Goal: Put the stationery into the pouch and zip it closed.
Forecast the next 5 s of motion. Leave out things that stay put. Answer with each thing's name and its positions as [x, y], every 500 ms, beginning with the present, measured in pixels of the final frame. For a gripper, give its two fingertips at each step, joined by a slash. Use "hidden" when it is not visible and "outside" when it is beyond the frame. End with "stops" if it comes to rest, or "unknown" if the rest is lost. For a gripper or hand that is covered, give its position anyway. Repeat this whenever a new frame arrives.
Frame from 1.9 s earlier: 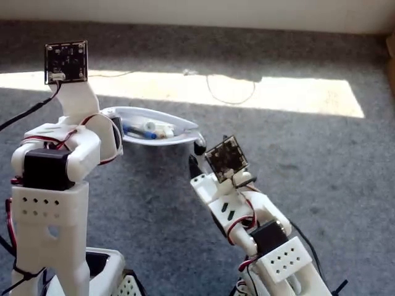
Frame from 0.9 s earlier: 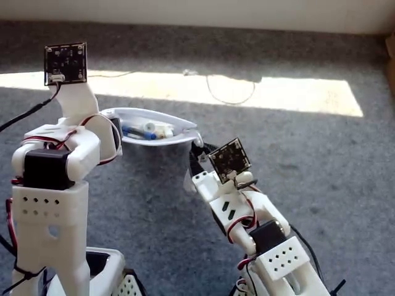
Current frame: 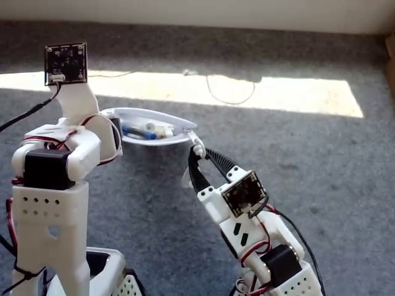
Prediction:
translucent mesh zipper pouch: [150, 128] [150, 128] [150, 128] [148, 128] [148, 128] [148, 128] [148, 128] [148, 128] [154, 127] [180, 125] [208, 122]
left gripper: [102, 120]/[107, 121] [102, 120]/[107, 121] [102, 120]/[106, 122] [101, 120]/[105, 122] [101, 120]/[105, 122] [101, 120]/[105, 122] [101, 120]/[105, 122] [101, 120]/[105, 122] [110, 114]/[116, 117] [147, 96]/[173, 102] [189, 93]/[226, 107]
right gripper: [192, 147]/[202, 148] [189, 157]/[209, 142] [188, 153]/[207, 138] [189, 154]/[206, 143] [188, 153]/[208, 139] [188, 152]/[205, 139] [188, 150]/[202, 139] [186, 147]/[199, 139] [189, 158]/[201, 150] [198, 178]/[210, 169] [202, 178]/[217, 169]

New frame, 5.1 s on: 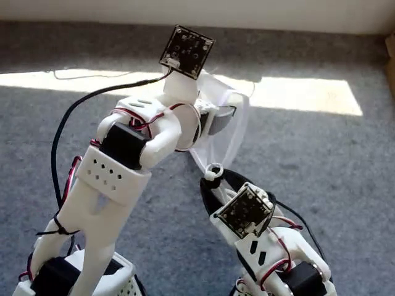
translucent mesh zipper pouch: [214, 121] [235, 137] [239, 136] [245, 130] [248, 128] [248, 128] [248, 127] [247, 128] [246, 127] [244, 124] [243, 124]
left gripper: [197, 94]/[235, 109] [209, 100]/[244, 118] [180, 109]/[214, 134] [174, 123]/[205, 152] [195, 131]/[222, 164] [204, 126]/[226, 160] [214, 128]/[232, 158] [222, 135]/[233, 156] [226, 139]/[233, 151] [228, 141]/[231, 145] [228, 140]/[231, 144]
right gripper: [202, 178]/[218, 168] [202, 178]/[218, 168] [212, 171]/[229, 163] [227, 156]/[246, 152] [228, 151]/[247, 147] [228, 151]/[247, 147] [227, 153]/[246, 149] [225, 155]/[243, 151] [232, 150]/[249, 147] [243, 140]/[261, 137] [260, 128]/[276, 126]

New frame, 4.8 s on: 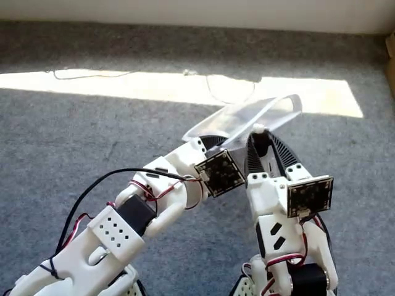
translucent mesh zipper pouch: [243, 124] [243, 123] [232, 128] [224, 127] [215, 127] [212, 127] [212, 127] [213, 127] [214, 130] [213, 131] [207, 135]
left gripper: [228, 140]/[231, 144] [228, 139]/[231, 144] [211, 144]/[214, 148] [201, 144]/[204, 148] [190, 144]/[194, 148] [186, 144]/[190, 148] [187, 145]/[191, 149] [188, 146]/[192, 150] [192, 147]/[196, 151] [193, 148]/[197, 153] [184, 152]/[188, 156]
right gripper: [252, 133]/[268, 129] [272, 121]/[288, 120] [298, 120]/[305, 120] [265, 137]/[283, 129] [232, 154]/[260, 139] [219, 156]/[247, 140] [219, 147]/[241, 136] [220, 138]/[235, 133] [243, 131]/[257, 126] [261, 121]/[275, 114] [270, 122]/[289, 116]

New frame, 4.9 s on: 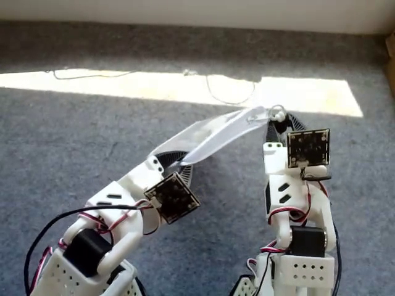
translucent mesh zipper pouch: [211, 136] [189, 130] [149, 109] [136, 109] [147, 156] [157, 194] stops
left gripper: [189, 153]/[193, 157] [162, 148]/[167, 151] [122, 129]/[128, 133] [125, 125]/[131, 129] [149, 138]/[165, 150] [168, 148]/[187, 164] [162, 151]/[165, 154] [140, 156]/[144, 159] [118, 160]/[123, 163] [114, 178]/[118, 180] [118, 187]/[123, 189]
right gripper: [271, 119]/[287, 113] [264, 135]/[296, 128] [258, 154]/[298, 142] [256, 167]/[294, 156] [256, 173]/[293, 163] [256, 178]/[293, 169] [255, 179]/[289, 170] [251, 183]/[273, 177] [247, 187]/[258, 185] [241, 201]/[246, 200] [249, 217]/[254, 216]

